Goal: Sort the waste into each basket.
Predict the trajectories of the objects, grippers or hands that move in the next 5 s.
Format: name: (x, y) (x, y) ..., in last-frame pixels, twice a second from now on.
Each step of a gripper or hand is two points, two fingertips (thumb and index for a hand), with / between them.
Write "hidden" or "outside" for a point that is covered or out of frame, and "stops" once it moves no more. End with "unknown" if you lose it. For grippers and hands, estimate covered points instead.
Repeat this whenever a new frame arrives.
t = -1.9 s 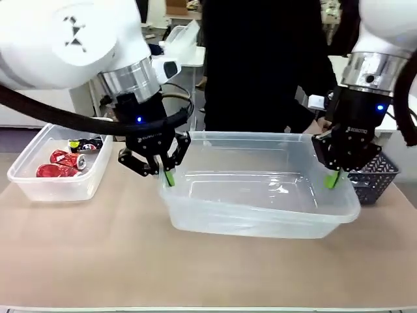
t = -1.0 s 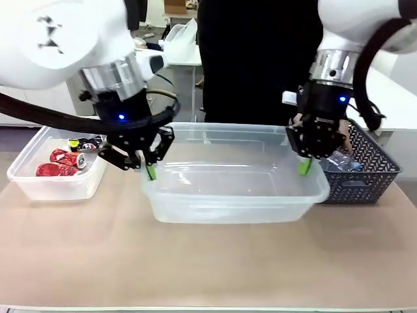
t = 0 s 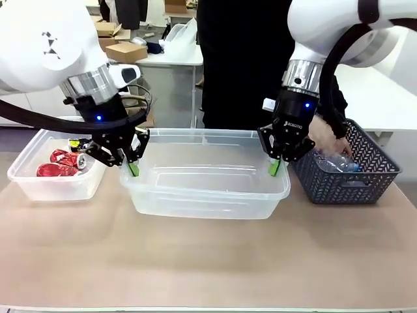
small plastic bottle with blue cap: (336, 161) (346, 136) (269, 110) (206, 134) (180, 174) (177, 178) (178, 180) (181, 181) (180, 181) (181, 182) (182, 186)
crumpled clear plastic bottle: hidden (332, 167) (334, 164) (333, 158) (325, 136) (255, 108) (190, 134) (174, 165) (175, 164) (174, 164) (172, 168)
large clear plastic bottle: (340, 167) (339, 163) (340, 163) (341, 163) (341, 161) (340, 158) (341, 154) (321, 99) (220, 79) (215, 148) (216, 159)
hand on the left: (337, 143)/(338, 155) (331, 130)/(333, 142) (266, 100)/(263, 118) (221, 104)/(213, 119) (235, 106)/(229, 115) (234, 87)/(225, 106) (212, 113)/(203, 131) (222, 84)/(219, 101) (207, 75)/(213, 99) (190, 127)/(204, 146) (208, 113)/(203, 121)
hand on the right: (340, 144)/(351, 156) (343, 120)/(357, 128) (329, 134)/(354, 143) (320, 148)/(348, 158) (322, 132)/(343, 140) (327, 110)/(344, 117) (326, 129)/(352, 137) (317, 104)/(334, 110) (260, 75)/(266, 85) (273, 86)/(280, 95) outside

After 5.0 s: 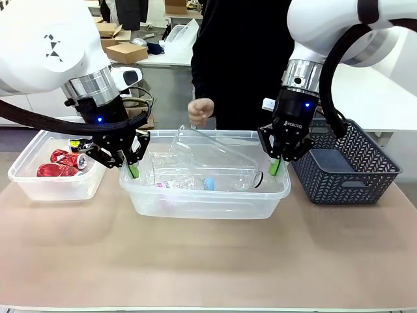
clear plastic bin: (205, 173) (204, 172) (202, 163) (196, 140) (194, 129) (195, 130) (196, 130) (199, 132) (201, 133) (201, 134) (205, 132)
small plastic bottle with blue cap: (182, 186) (183, 201) (181, 191) (177, 165) (177, 151) (179, 152) (180, 152) (183, 154) (184, 155) (185, 156) (189, 154)
crumpled clear plastic bottle: (172, 168) (171, 164) (168, 156) (166, 135) (168, 125) (169, 125) (170, 125) (173, 128) (175, 129) (175, 130) (179, 128)
large clear plastic bottle: (216, 159) (213, 172) (211, 163) (206, 137) (204, 123) (205, 124) (206, 124) (209, 127) (210, 128) (211, 130) (215, 128)
hand on the left: (208, 113)/(203, 121) (205, 99)/(205, 109) (166, 99)/(168, 125) (148, 92)/(149, 126) (147, 90)/(148, 124) (148, 91)/(150, 125) (149, 92)/(151, 125) (154, 95)/(155, 129) (155, 97)/(157, 131) (155, 98)/(158, 132) (160, 97)/(162, 130)
hand on the right: outside outside (252, 96)/(240, 138) (241, 94)/(233, 130) (234, 94)/(230, 126) (234, 95)/(231, 127) (235, 95)/(231, 128) (237, 98)/(234, 130) (239, 99)/(235, 131) (240, 100)/(236, 132) (243, 100)/(240, 131)
robot's left gripper: (136, 176)/(134, 176) (136, 176)/(134, 176) (136, 176)/(134, 176) (135, 129)/(134, 129) (138, 132)/(137, 133) (139, 131)/(137, 131) (143, 130)/(133, 132) (150, 124)/(130, 128) (150, 113)/(117, 120) stops
robot's right gripper: (274, 175)/(273, 175) (274, 175)/(273, 175) (273, 175)/(271, 174) (255, 138)/(254, 137) (253, 131)/(252, 131) (253, 132)/(252, 131) (256, 132)/(249, 130) (269, 118)/(254, 113) (277, 115)/(251, 107) stops

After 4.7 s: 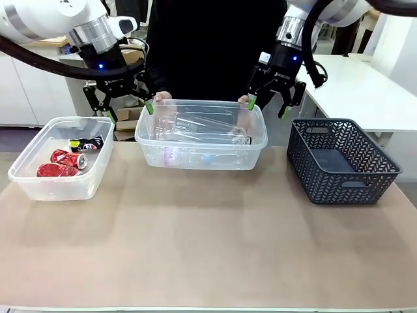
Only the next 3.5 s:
clear plastic bin: (201, 134) (208, 131) (214, 128) (222, 123) (209, 113) (172, 127) (144, 155) (141, 157)
small plastic bottle with blue cap: (186, 157) (191, 152) (197, 147) (205, 141) (187, 126) (151, 128) (133, 148) (129, 150)
crumpled clear plastic bottle: (176, 130) (182, 126) (188, 122) (197, 116) (192, 106) (176, 117) (165, 141) (163, 145)
large clear plastic bottle: (211, 130) (217, 127) (223, 123) (230, 119) (213, 110) (173, 126) (148, 153) (144, 155)
hand on the left: (156, 98)/(158, 132) (164, 97)/(164, 128) (171, 95)/(170, 124) (183, 88)/(181, 117) (177, 78)/(173, 100) (163, 91)/(154, 102) (153, 114)/(145, 121) (176, 129)/(172, 135)
hand on the right: (240, 101)/(237, 133) (246, 99)/(242, 130) (251, 98)/(248, 128) (261, 95)/(258, 124) (252, 93)/(246, 122) (210, 124)/(206, 148) (183, 145)/(188, 167) (244, 137)/(249, 150)
robot's left gripper: (151, 113)/(118, 121) (151, 113)/(118, 120) (124, 122)/(87, 126) (82, 171)/(42, 166) (84, 165)/(44, 163) (70, 113)/(51, 137) outside/(20, 90) outside/(16, 90)
robot's right gripper: (279, 119)/(250, 110) (279, 118)/(250, 109) (349, 94)/(321, 82) outside/(385, 164) (415, 165)/(383, 174) (414, 173)/(388, 154) (394, 147)/(396, 100) (380, 148)/(380, 103)

